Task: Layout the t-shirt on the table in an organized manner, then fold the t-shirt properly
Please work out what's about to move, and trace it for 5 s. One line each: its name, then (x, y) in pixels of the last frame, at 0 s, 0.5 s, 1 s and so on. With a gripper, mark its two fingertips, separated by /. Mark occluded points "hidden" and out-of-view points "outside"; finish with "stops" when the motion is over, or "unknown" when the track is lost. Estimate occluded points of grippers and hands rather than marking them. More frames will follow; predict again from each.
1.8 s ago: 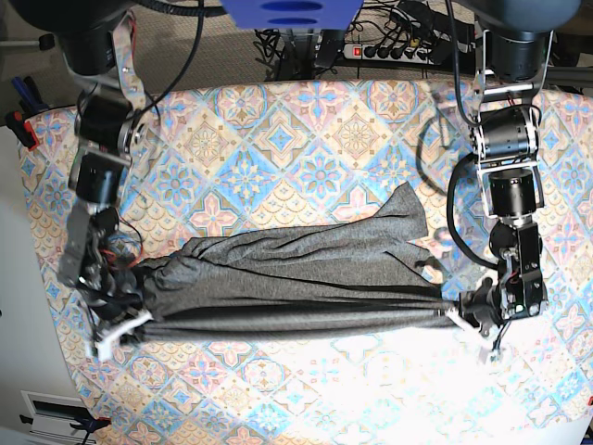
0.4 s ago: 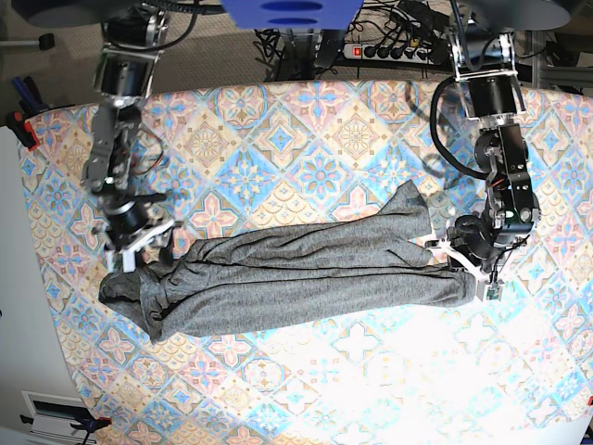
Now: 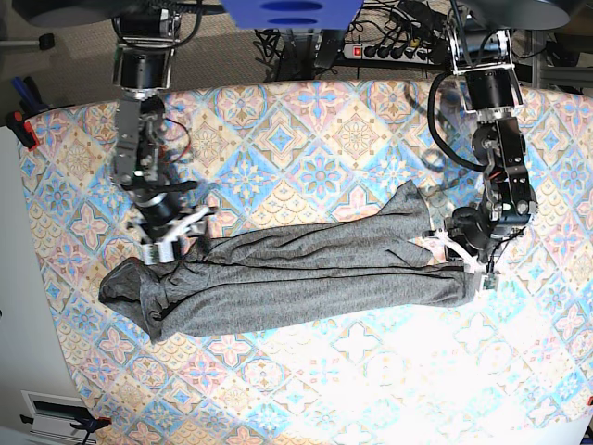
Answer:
grey t-shirt: (287, 273) (287, 273) (287, 273) (285, 272) (271, 263) (248, 246) (227, 222) (215, 211) (210, 209) stops
robot's left gripper: (467, 271)/(455, 272) (466, 269)/(454, 270) (465, 262)/(453, 262) (466, 264)/(453, 264) (464, 257)/(451, 257) (465, 248)/(453, 248) stops
robot's right gripper: (204, 242)/(181, 243) (210, 228)/(189, 228) (203, 250)/(192, 250) (196, 242)/(195, 242) (174, 219)/(172, 219) (140, 166)/(139, 166) (104, 124)/(103, 124) (90, 119)/(89, 118) (119, 106)/(118, 106) (105, 131)/(90, 124) (85, 187)/(69, 180)

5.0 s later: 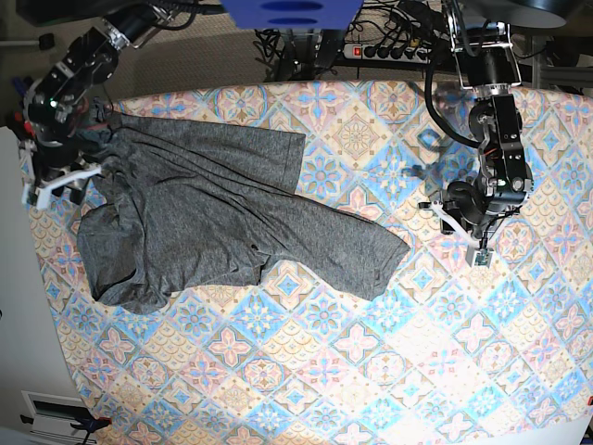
grey t-shirt: (209, 209) (209, 209) (209, 209) (209, 209) (209, 209) (209, 209) (203, 207) (176, 201) (170, 200) stops
robot's left gripper: (462, 246)/(449, 245) (455, 232)/(443, 232) (455, 224)/(443, 224) (455, 225)/(443, 224) (455, 224)/(443, 224) (455, 224)/(443, 224) (455, 224)/(443, 224) (454, 223)/(442, 222) (388, 266)/(370, 264) (346, 252)/(325, 253) (309, 249)/(289, 247)
robot's right gripper: (88, 191)/(72, 184) (105, 201)/(89, 196) (115, 195)/(99, 192) (136, 192)/(119, 193) (142, 186)/(121, 184) (122, 199)/(100, 197) (111, 190)/(111, 190) (42, 205)/(41, 205) (42, 206)/(41, 205) (44, 200)/(43, 199) (44, 200)/(43, 199)

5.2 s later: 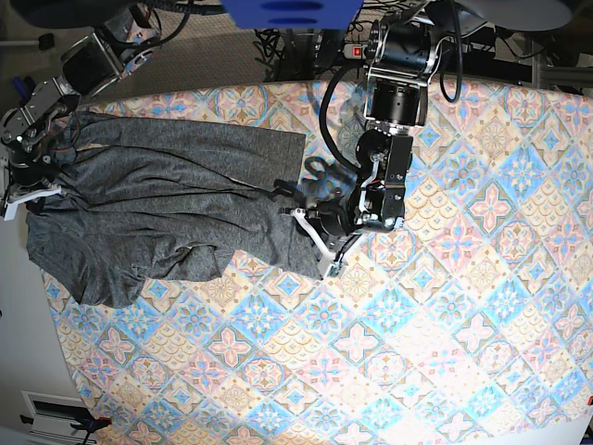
robot's left gripper: (302, 245)/(297, 245) (306, 249)/(304, 248) (336, 261)/(332, 260) (337, 260)/(327, 260) (331, 236)/(322, 236) (309, 229)/(308, 229) (331, 266)/(330, 266) (345, 282)/(344, 281) (293, 237)/(285, 237) (298, 225)/(289, 226) (295, 212)/(287, 213)
robot's right gripper: (44, 200)/(43, 199) (44, 199)/(43, 199) (44, 199)/(43, 198) (44, 197)/(43, 197) (46, 191)/(45, 190) (46, 191)/(45, 191) (46, 191)/(45, 190) (2, 224)/(1, 223) (41, 215)/(40, 215) stops

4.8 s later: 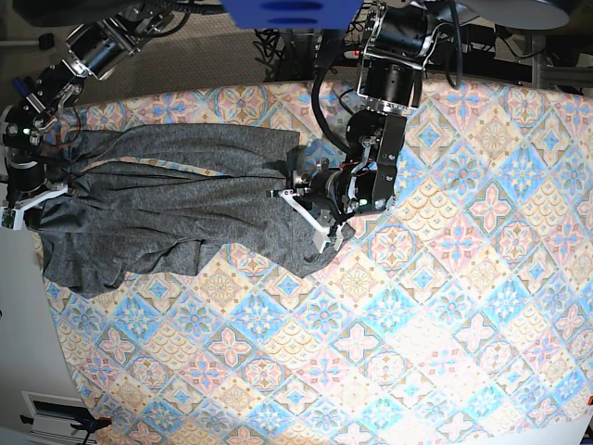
robot's left gripper: (296, 211)/(287, 213) (267, 215)/(267, 215) (264, 258)/(263, 258) (271, 273)/(270, 273) (302, 243)/(302, 242) (287, 236)/(272, 232) (295, 228)/(279, 226) (301, 236)/(284, 232) (307, 243)/(290, 239) (284, 244)/(268, 241) (277, 240)/(261, 237)
robot's right gripper: (38, 213)/(37, 212) (38, 212)/(37, 212) (37, 213)/(37, 212) (37, 213)/(36, 212) (38, 215)/(37, 215) (42, 207)/(41, 207) (43, 202)/(42, 201) (43, 202)/(42, 201) (44, 201)/(43, 201) (44, 196)/(44, 196) (47, 189)/(46, 189)

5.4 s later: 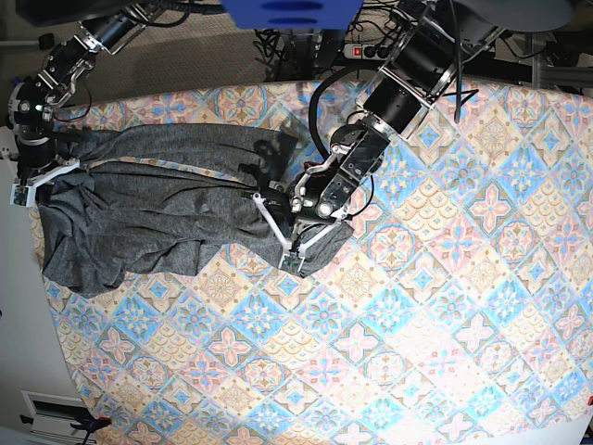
grey t-shirt: (172, 203) (172, 203) (172, 203) (172, 203) (170, 207) (167, 211) (184, 233) (205, 260) (228, 292) (252, 347) (254, 373)
robot's left gripper: (281, 235)/(265, 232) (264, 236)/(248, 233) (257, 228)/(242, 225) (270, 230)/(237, 225) (251, 220)/(242, 218) (234, 247)/(232, 247) (258, 257)/(257, 257) (310, 299)/(309, 299) (356, 374)/(355, 374) (397, 439)/(395, 440) outside
robot's right gripper: (47, 190)/(46, 190) (47, 190)/(46, 190) (47, 191)/(46, 190) (48, 190)/(47, 190) (48, 189)/(47, 189) (47, 190)/(47, 190) (43, 188)/(42, 188) (13, 217)/(12, 216) (28, 335)/(27, 335) (72, 425)/(71, 425) outside

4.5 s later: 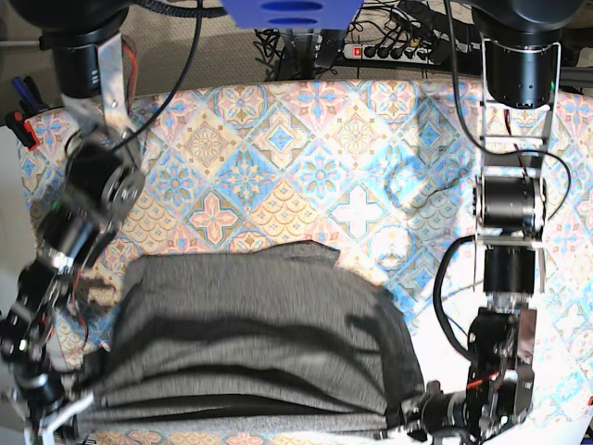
grey t-shirt: (252, 345) (254, 371) (255, 366) (252, 299) (248, 247) (242, 228) (237, 208) stops
robot's left gripper: (396, 435)/(394, 436) outside (402, 418)/(400, 418) (398, 272)/(396, 272) (395, 203)/(393, 203) (397, 161)/(395, 161) (409, 146)/(407, 146) (410, 145)/(403, 145) (406, 149)/(393, 149) (376, 177)/(364, 177) (350, 202)/(339, 202)
robot's right gripper: (71, 418)/(70, 418) outside (40, 423)/(40, 423) (117, 251)/(116, 251) (112, 188)/(112, 188) (84, 160)/(83, 159) (82, 141)/(82, 141) (76, 148)/(64, 140) (74, 145)/(61, 137) (69, 146)/(55, 138) (97, 203)/(80, 199)

